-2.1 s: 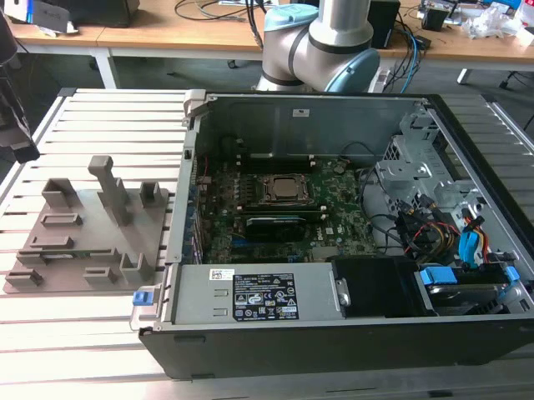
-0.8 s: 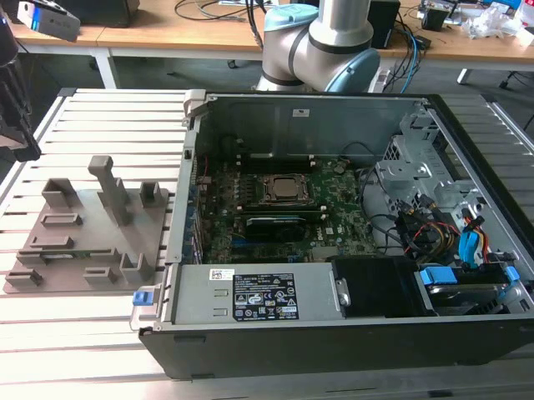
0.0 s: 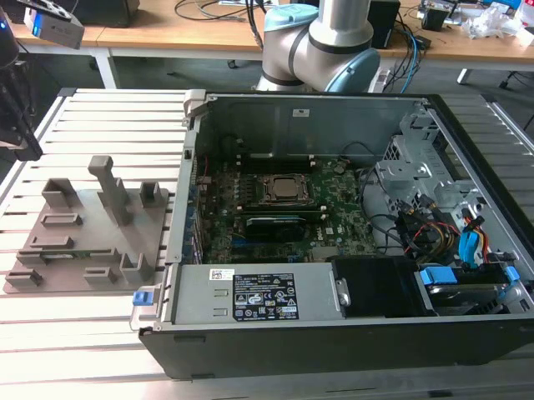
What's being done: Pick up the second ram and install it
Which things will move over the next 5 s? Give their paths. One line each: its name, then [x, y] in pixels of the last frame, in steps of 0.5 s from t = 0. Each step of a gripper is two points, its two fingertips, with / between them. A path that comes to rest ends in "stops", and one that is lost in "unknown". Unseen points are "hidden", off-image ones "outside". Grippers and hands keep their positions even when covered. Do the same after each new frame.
gripper: [35, 172]/[35, 173] [36, 172]/[36, 172] [39, 173]/[39, 173] [40, 173]/[40, 173] [40, 173]/[40, 173] [43, 167]/[36, 179] [45, 164]/[35, 181] [46, 166]/[36, 183] [48, 169]/[38, 186] [50, 173]/[41, 189] [53, 177]/[43, 193]

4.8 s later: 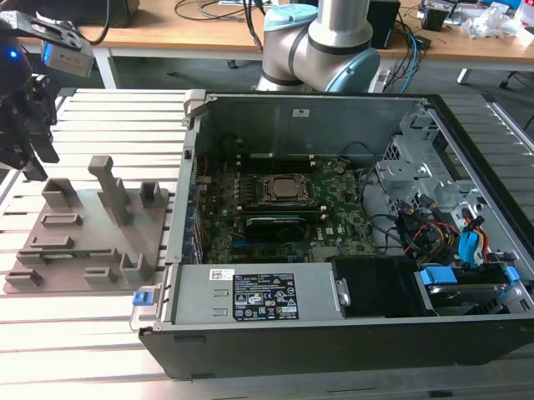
gripper: [51, 175]/[42, 191] [54, 179]/[45, 195] [55, 182]/[46, 198] [56, 183]/[47, 199] [58, 185]/[49, 201] [59, 187]/[50, 203] [60, 189]/[51, 205] [61, 191]/[53, 207] [64, 195]/[55, 211] [66, 198]/[58, 214] [68, 202]/[60, 217]

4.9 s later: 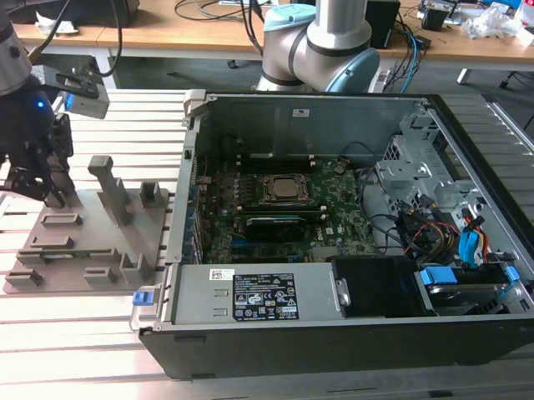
gripper: [68, 201]/[60, 217] [69, 204]/[62, 220] [71, 206]/[63, 222] [72, 209]/[65, 224] [75, 212]/[67, 228] [76, 215]/[69, 230] [76, 219]/[69, 234] [76, 224]/[69, 239] [77, 226]/[70, 242] stops

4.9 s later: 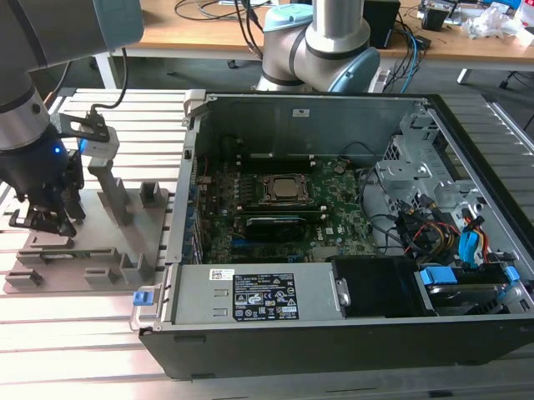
gripper: [78, 228]/[71, 244] [79, 229]/[72, 245] [80, 230]/[73, 246] [80, 231]/[73, 246] [81, 232]/[74, 248] [82, 235]/[75, 251] [78, 239]/[72, 255] [75, 249]/[70, 265] [78, 254]/[74, 270] [79, 254]/[74, 270] [77, 261]/[76, 265]

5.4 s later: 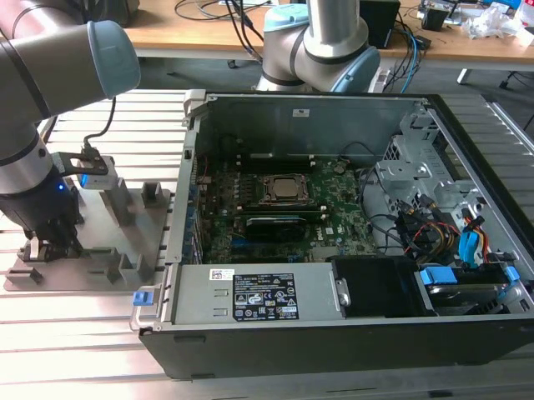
green RAM stick: [67, 253] [66, 252] [65, 251] [65, 250] [63, 248] [60, 245] [58, 241] [55, 238] [53, 235] [52, 233] [50, 231]
gripper: [77, 261]/[76, 264] [77, 261]/[76, 264] [77, 261]/[76, 264] [76, 260]/[75, 262] [74, 258]/[73, 260] [70, 253]/[70, 255] [68, 250]/[68, 253] [67, 248]/[66, 250] [64, 245]/[64, 247] [62, 243]/[62, 245] [62, 242]/[61, 244]

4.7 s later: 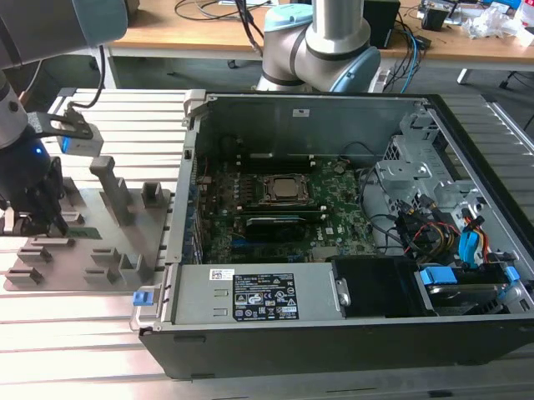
green RAM stick: [51, 232] [50, 230] [49, 229] [48, 227] [47, 225] [45, 223] [43, 220] [42, 218] [40, 216] [38, 214] [36, 211]
gripper: [62, 242]/[61, 245] [61, 241]/[61, 244] [60, 240]/[60, 242] [59, 238]/[58, 241] [57, 236]/[57, 238] [56, 234]/[55, 236] [54, 231]/[53, 234] [52, 229]/[51, 231] [51, 227]/[50, 229] [49, 225]/[48, 227] [48, 223]/[47, 225]

